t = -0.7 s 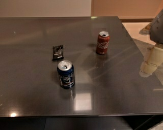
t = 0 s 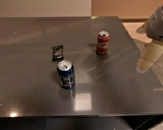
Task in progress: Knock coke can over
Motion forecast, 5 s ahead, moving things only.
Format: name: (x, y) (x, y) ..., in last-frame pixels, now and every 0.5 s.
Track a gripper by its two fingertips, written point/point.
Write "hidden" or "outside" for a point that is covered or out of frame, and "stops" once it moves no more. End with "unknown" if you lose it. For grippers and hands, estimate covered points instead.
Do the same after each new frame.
red coke can: (103, 43) (103, 43) (103, 43) (103, 43) (103, 43) (103, 43) (103, 42) (103, 39) (104, 38) (106, 38) (106, 42)
robot gripper: (139, 71)/(137, 31) (129, 60)/(129, 27) (119, 54)/(122, 26) (111, 50)/(116, 26) (105, 49)/(111, 28) (102, 47)/(106, 33) (100, 44)/(102, 39) (100, 42)/(102, 37) (102, 42)/(103, 36) (104, 42)/(104, 36) (104, 46)/(104, 40)

